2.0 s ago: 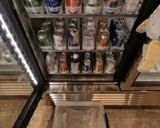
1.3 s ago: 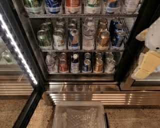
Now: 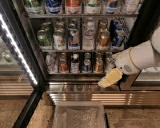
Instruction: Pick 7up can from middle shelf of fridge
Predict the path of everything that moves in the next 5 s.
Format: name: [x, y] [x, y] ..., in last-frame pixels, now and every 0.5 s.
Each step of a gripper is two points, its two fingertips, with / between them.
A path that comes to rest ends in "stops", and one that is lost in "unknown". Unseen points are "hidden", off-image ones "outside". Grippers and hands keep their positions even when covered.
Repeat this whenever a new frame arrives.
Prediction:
yellow-fingered robot gripper: [99, 85]/[112, 57] [94, 78]/[107, 52] [80, 67]/[94, 46] [78, 66]/[93, 46] [72, 66]/[88, 47] [71, 63]/[83, 49] [72, 61]/[81, 52] [63, 62]/[76, 49] [56, 61]/[70, 47] [52, 58]/[67, 43] [50, 52]/[64, 38]

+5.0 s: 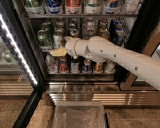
yellow-fingered robot gripper: [50, 52]/[64, 38] [47, 43]/[62, 29] [47, 41]/[62, 28] [48, 44]/[63, 32] [49, 47]/[64, 35] [50, 55]/[65, 43] [51, 59]/[66, 47] [51, 58]/[65, 47] [53, 55]/[62, 48] [53, 56]/[62, 48] [50, 59]/[66, 46]

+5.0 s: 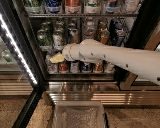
white 7up can: [59, 39] [59, 39] [57, 39] [55, 39] [54, 39] [54, 40] [54, 40] [54, 40] [53, 39] [53, 38] [58, 38]
yellow-fingered robot gripper: [50, 59]/[66, 46] [49, 60]/[67, 42] [46, 59]/[64, 37] [42, 56]/[59, 32] [42, 53]/[56, 30] [44, 47]/[54, 31] [46, 43]/[54, 32] [46, 43]/[54, 32] [45, 43]/[53, 32] [45, 41]/[53, 28] [50, 41]/[58, 28]

